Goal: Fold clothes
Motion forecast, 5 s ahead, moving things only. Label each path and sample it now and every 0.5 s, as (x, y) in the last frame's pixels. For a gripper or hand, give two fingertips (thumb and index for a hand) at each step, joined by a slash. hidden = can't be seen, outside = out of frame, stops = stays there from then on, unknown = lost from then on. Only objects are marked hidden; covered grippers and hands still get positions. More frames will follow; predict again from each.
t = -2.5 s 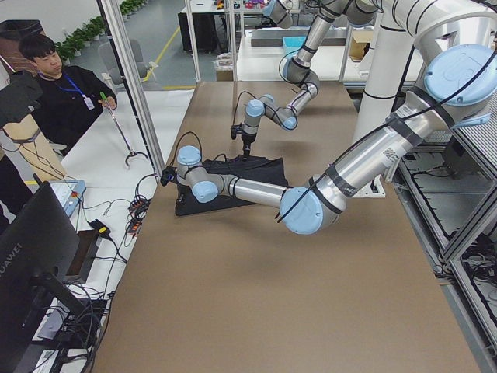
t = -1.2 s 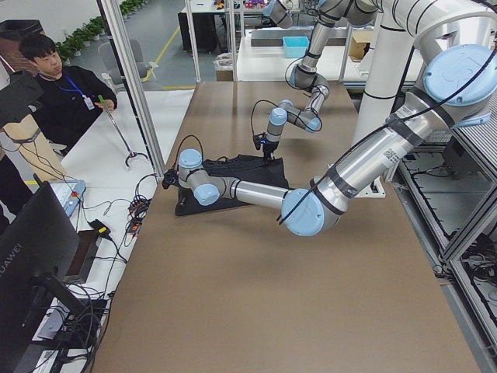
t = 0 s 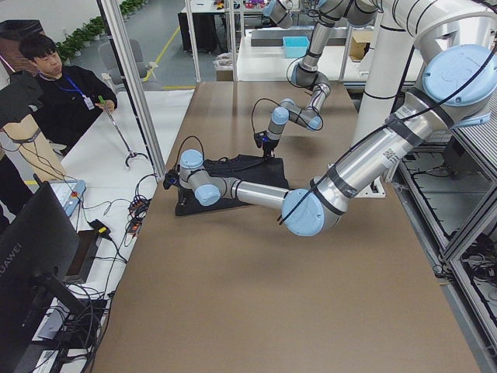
black garment: (234, 183) (234, 183) (234, 182) (242, 179) (249, 176) (253, 174) stops
left gripper: (181, 210)/(182, 207) (181, 210)/(182, 207) (181, 210)/(182, 208) (182, 212)/(183, 210) (183, 214)/(184, 212) (184, 216)/(185, 214) stops
right gripper: (266, 162)/(267, 159) (268, 162)/(268, 159) (270, 161)/(270, 159) (279, 159)/(280, 157) (289, 156)/(290, 154) (292, 155)/(293, 154) (286, 157)/(287, 155) (280, 159)/(281, 157) (271, 159)/(272, 158) (263, 159)/(264, 157) (255, 158)/(256, 156)

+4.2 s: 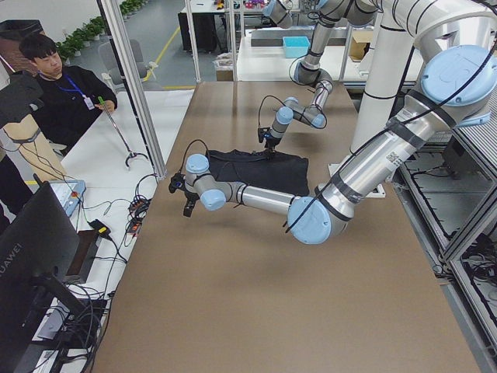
left gripper: (186, 217)/(187, 215) (187, 217)/(188, 215) (188, 216)/(189, 215) (188, 216)/(190, 214) (189, 216)/(190, 214) (205, 212)/(207, 211) (221, 207)/(225, 206) (237, 203)/(242, 202) (265, 201)/(269, 199) (289, 202)/(288, 199) (313, 204)/(308, 200)
right gripper: (268, 159)/(269, 158) (260, 158)/(261, 157) (252, 158)/(253, 156) (244, 157)/(244, 155) (234, 155)/(235, 154) (238, 151)/(241, 150) (242, 147)/(248, 147) (247, 143)/(254, 143) (250, 142)/(258, 143) (252, 143)/(261, 144) (255, 144)/(263, 144)

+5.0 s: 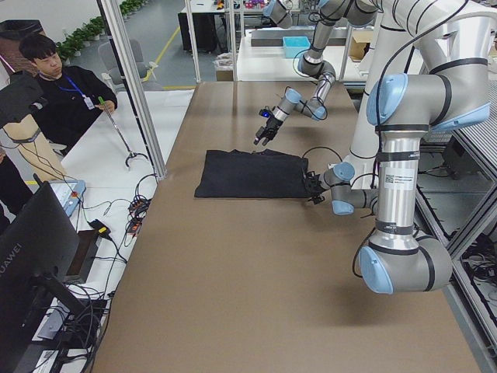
green-handled grabber tool: (120, 132) (120, 132) (120, 132) (120, 131) (119, 130) (117, 131) (120, 127) (125, 120) (130, 112) (130, 116) (122, 124)
right gripper: (255, 144)/(263, 145) (255, 144)/(264, 145) (256, 144)/(264, 145) (256, 144)/(264, 145) (256, 144)/(264, 145) (256, 144)/(264, 145) (259, 145)/(267, 146) (266, 146)/(274, 147) (273, 148)/(281, 147) (282, 151)/(289, 151) (287, 154)/(292, 154)
human hand: (101, 103)/(107, 109) (101, 103)/(107, 109) (101, 103)/(107, 108) (101, 102)/(107, 107) (101, 101)/(106, 107) (98, 102)/(103, 108) (98, 100)/(101, 106) (97, 98)/(99, 104) stops

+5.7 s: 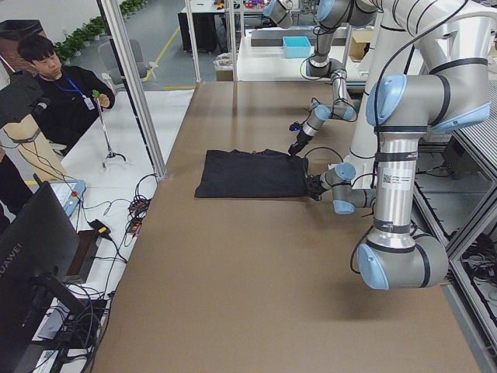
green-handled grabber tool: (106, 132) (111, 130) (116, 128) (117, 127) (117, 128) (117, 128) (115, 129) (112, 131) stops
left gripper: (310, 197)/(308, 196) (310, 196)/(309, 194) (311, 194)/(309, 192) (314, 184)/(312, 183) (307, 175)/(306, 173) (295, 166)/(294, 165) (277, 168)/(276, 166) (256, 173)/(256, 171) (236, 177)/(237, 175) (231, 180)/(232, 177) (226, 182)/(226, 179)
right gripper: (290, 156)/(292, 156) (290, 155)/(292, 155) (290, 154)/(291, 154) (296, 149)/(297, 149) (295, 143)/(297, 143) (290, 136)/(292, 136) (280, 137)/(282, 137) (268, 141)/(270, 142) (257, 145)/(259, 145) stops

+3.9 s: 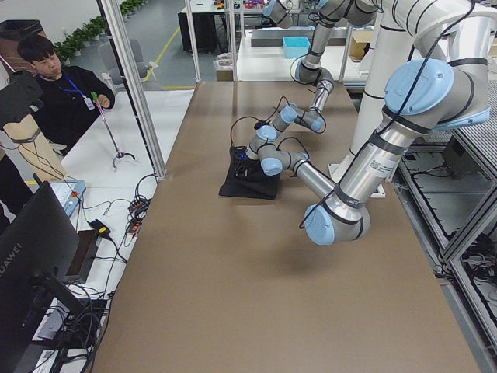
black garment: (251, 173) (249, 173) (248, 172) (246, 172) (246, 172) (246, 172) (246, 172) (246, 172) (244, 171) stops
left gripper: (237, 177)/(238, 175) (232, 180)/(232, 177) (227, 182)/(227, 179) (222, 185)/(221, 181) (221, 185)/(221, 181) (221, 185)/(221, 181) (221, 185)/(221, 181) (221, 187)/(220, 183) (221, 188)/(220, 184) stops
right gripper: (257, 145)/(259, 145) (255, 145)/(258, 146) (254, 145)/(257, 146) (252, 145)/(256, 146) (253, 145)/(257, 147) (254, 146)/(258, 148) (252, 146)/(256, 147) (236, 143)/(240, 144) (220, 145)/(225, 146) (218, 145)/(222, 146) (215, 145)/(220, 145)

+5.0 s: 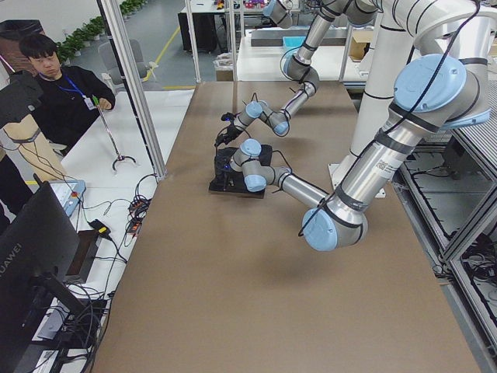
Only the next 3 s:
green-handled grabber tool: (110, 135) (112, 137) (113, 139) (114, 140) (116, 141) stops
left gripper: (224, 190)/(223, 184) (208, 230)/(205, 225) (191, 271)/(188, 267) (174, 311)/(170, 308) (177, 337)/(170, 335) (182, 361)/(172, 360) (184, 371)/(172, 371)
right gripper: (215, 145)/(220, 145) (224, 123)/(229, 123) (234, 101)/(238, 101) (243, 79)/(247, 79) (250, 67)/(254, 67) (257, 55)/(261, 55) (260, 49)/(264, 50)
human hand: (96, 102)/(101, 107) (100, 104)/(104, 110) (103, 105)/(106, 113) (106, 107)/(109, 115) (108, 107)/(113, 116) (111, 107)/(116, 116) (112, 106)/(118, 116)

